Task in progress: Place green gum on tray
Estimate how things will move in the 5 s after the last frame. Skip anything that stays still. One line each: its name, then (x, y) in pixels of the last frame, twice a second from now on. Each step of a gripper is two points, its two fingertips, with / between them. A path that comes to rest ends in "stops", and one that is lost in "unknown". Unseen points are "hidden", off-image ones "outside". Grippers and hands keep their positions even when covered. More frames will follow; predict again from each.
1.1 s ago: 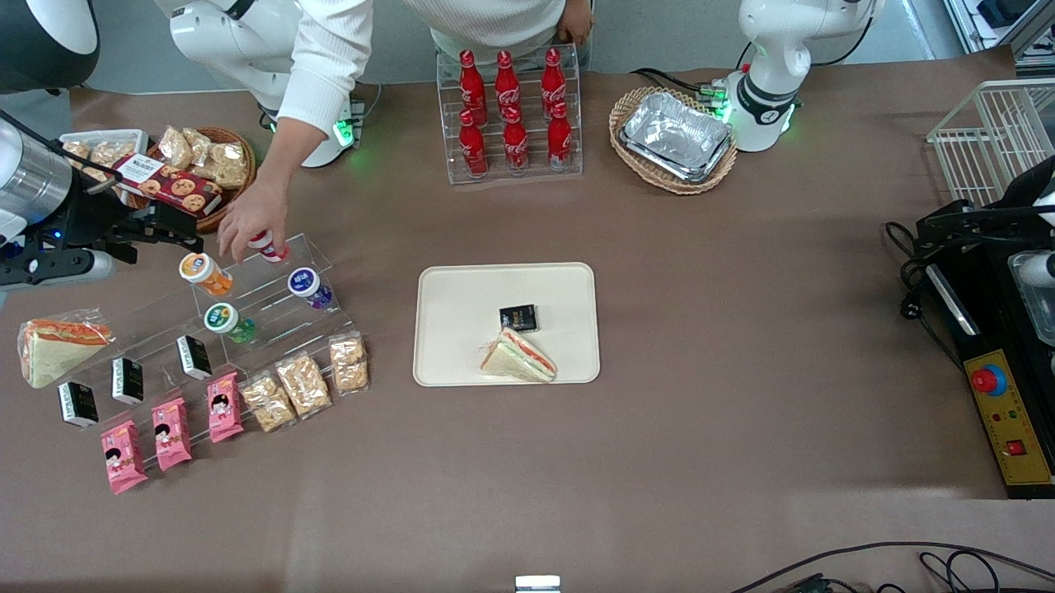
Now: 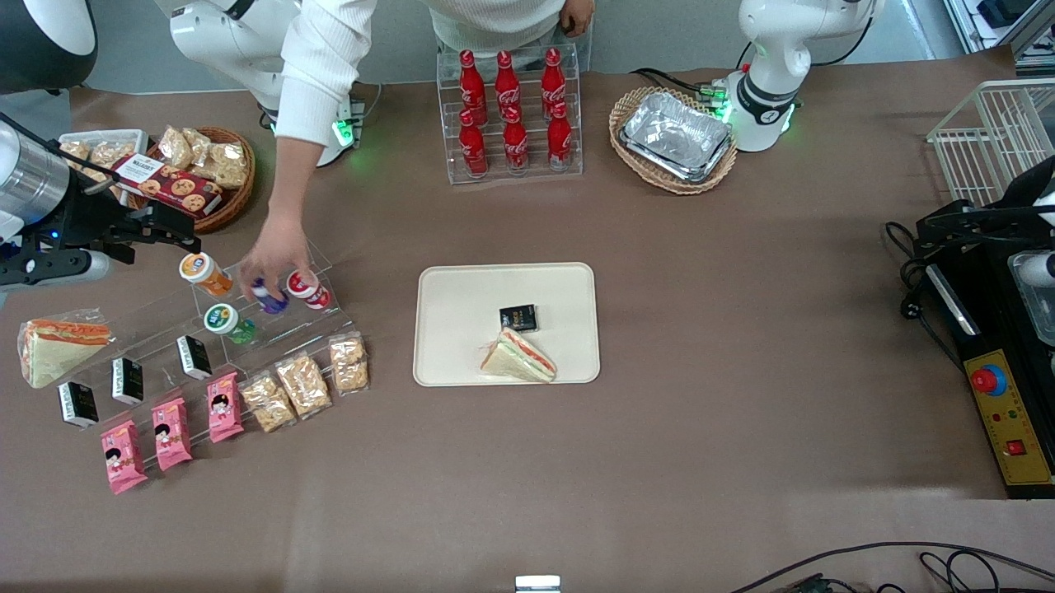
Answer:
green gum bottle: (229, 323) (229, 323) (229, 323) (229, 323) (229, 323) (229, 323) (229, 323) (229, 323) (233, 324) (213, 326) (181, 300)
blue gum bottle: (270, 295) (271, 279) (272, 264) (272, 254) stops
gripper: (139, 257)/(198, 247) (114, 263)/(174, 247) (87, 284)/(148, 256) (88, 316)/(146, 286) (129, 335)/(180, 307) (168, 333)/(214, 308) (192, 325)/(237, 304) (205, 327)/(249, 307) (217, 326)/(244, 315) (202, 330)/(230, 317) (150, 301)/(184, 287)

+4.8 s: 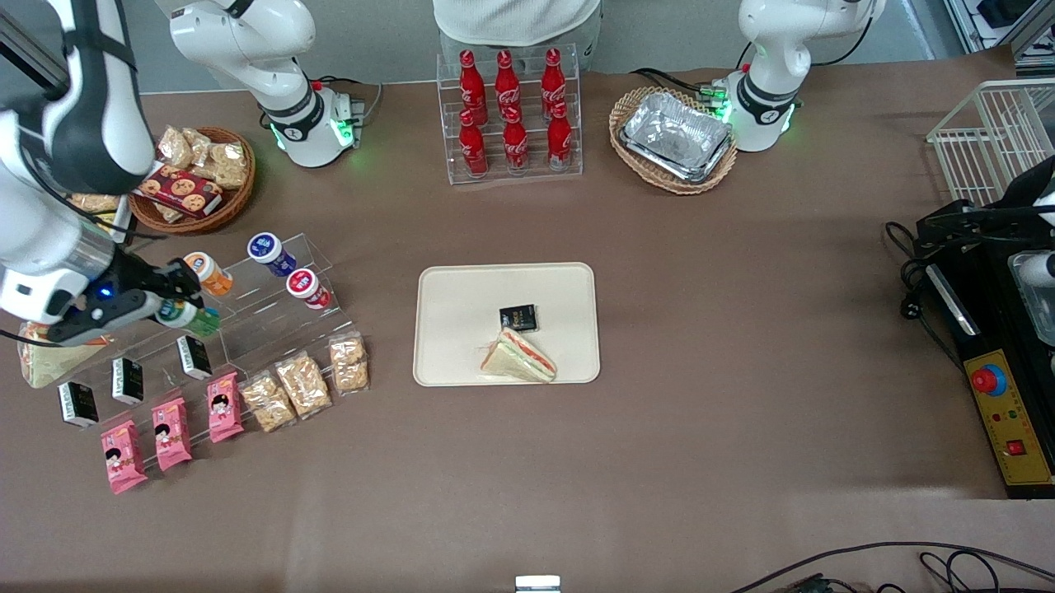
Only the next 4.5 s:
green gum bottle: (188, 315) (173, 278) (291, 264) (350, 276) (409, 288) (451, 297) stops
gripper: (170, 320)/(202, 305) (149, 278)/(186, 265) (275, 252)/(311, 249) (398, 266)/(429, 269) (426, 276)/(453, 281) (437, 291)/(462, 296) (433, 294)/(466, 301) (428, 294)/(468, 303) (417, 285)/(461, 296) (364, 243)/(421, 247)

